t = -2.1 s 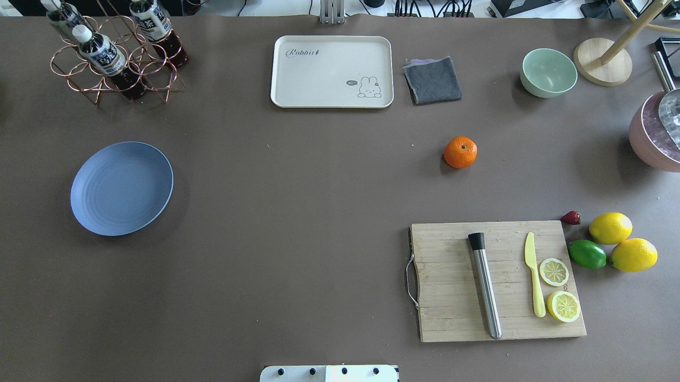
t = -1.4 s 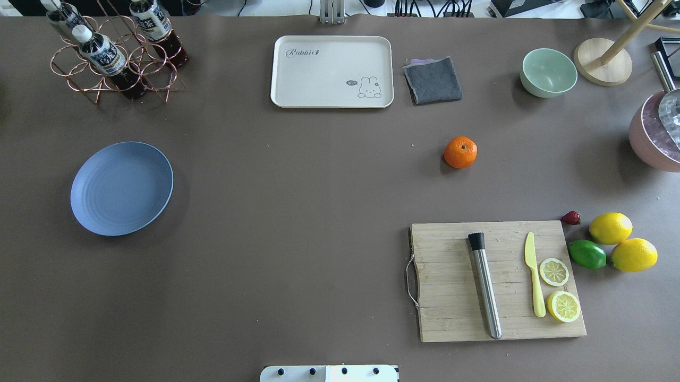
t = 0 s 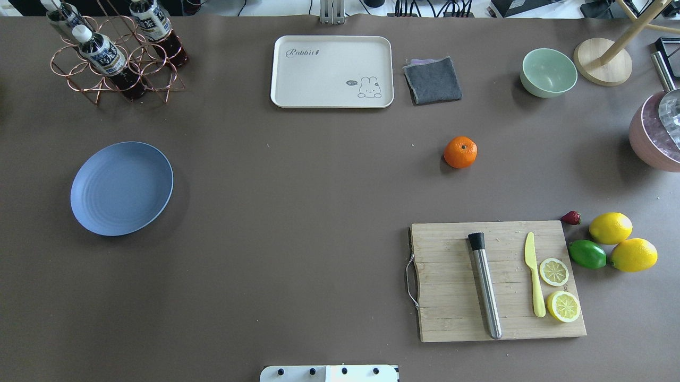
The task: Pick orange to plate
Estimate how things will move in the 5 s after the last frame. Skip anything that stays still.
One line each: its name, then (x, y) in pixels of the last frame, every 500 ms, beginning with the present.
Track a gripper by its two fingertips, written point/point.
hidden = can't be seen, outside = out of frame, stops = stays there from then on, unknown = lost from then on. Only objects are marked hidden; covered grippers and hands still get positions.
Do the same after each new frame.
robot's left gripper: outside outside outside outside outside outside outside outside outside (0, 169)/(30, 172) (57, 188)/(87, 189)

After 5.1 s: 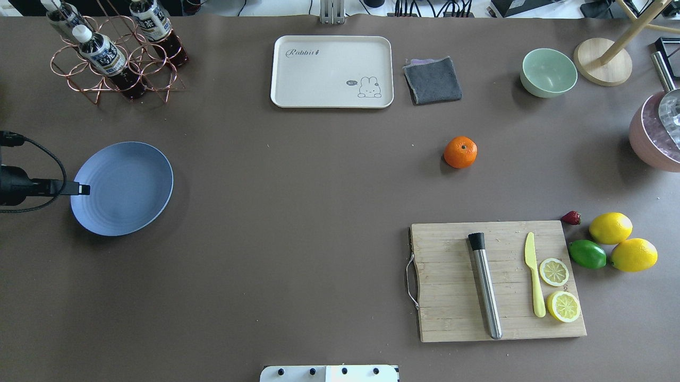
blue plate: (122, 188) (127, 193) (132, 197) (139, 191) (179, 180) (262, 174) (321, 189) (336, 209) (338, 214) stops
robot's left gripper: (60, 189)/(90, 190) (69, 190)/(94, 192) (90, 193)/(92, 193) (99, 180)/(101, 180) (141, 150)/(143, 149) (221, 158)/(222, 157) (274, 190)/(275, 190) (289, 213)/(290, 213) (287, 211)/(294, 210) (266, 198)/(303, 195) (255, 180)/(292, 180)
robot's right gripper: outside outside outside outside outside (654, 116)/outside (551, 120)/(593, 130) (515, 125)/(556, 135) (495, 126)/(535, 135) (471, 129)/(510, 137) (448, 142)/(484, 149)

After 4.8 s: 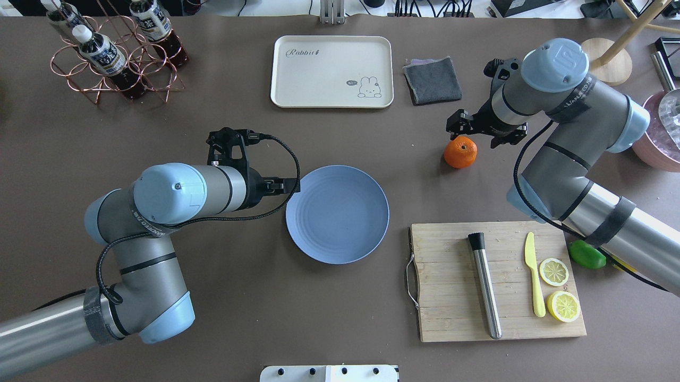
orange: (460, 152) (460, 152) (459, 144) (455, 134) (407, 160) (370, 185) hidden hidden hidden (340, 210) (340, 210)
robot's left gripper: (259, 186)/(296, 185) (252, 177)/(289, 177) (253, 179)/(290, 180) (230, 166)/(267, 170) (161, 146)/(196, 160) (107, 140)/(143, 153) (89, 138)/(126, 150) (87, 139)/(124, 150) (87, 139)/(124, 150) (85, 142)/(121, 153) (31, 144)/(69, 159)
robot's right gripper: (454, 137)/(491, 145) (442, 151)/(478, 156) (445, 150)/(473, 154) (435, 136)/(465, 141) (395, 157)/(426, 163) (344, 196)/(376, 199) (328, 208)/(359, 211) (325, 213)/(355, 215) (316, 211)/(355, 217) (329, 179)/(373, 189) (459, 130)/(508, 134)

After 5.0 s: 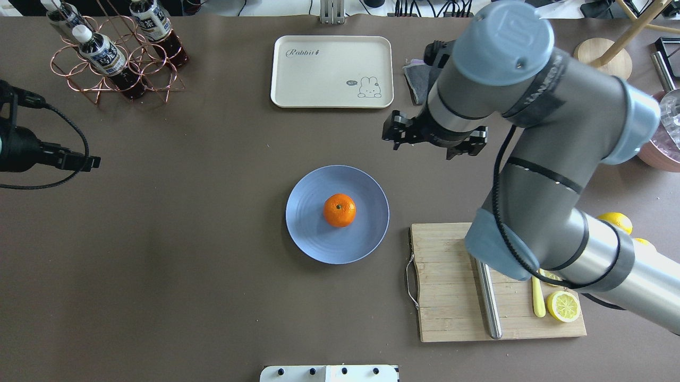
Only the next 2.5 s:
robot's left gripper: (38, 145)/(76, 161) outside outside outside stops
robot's right gripper: (445, 133)/(494, 139) (608, 109)/(656, 106) outside outside outside outside

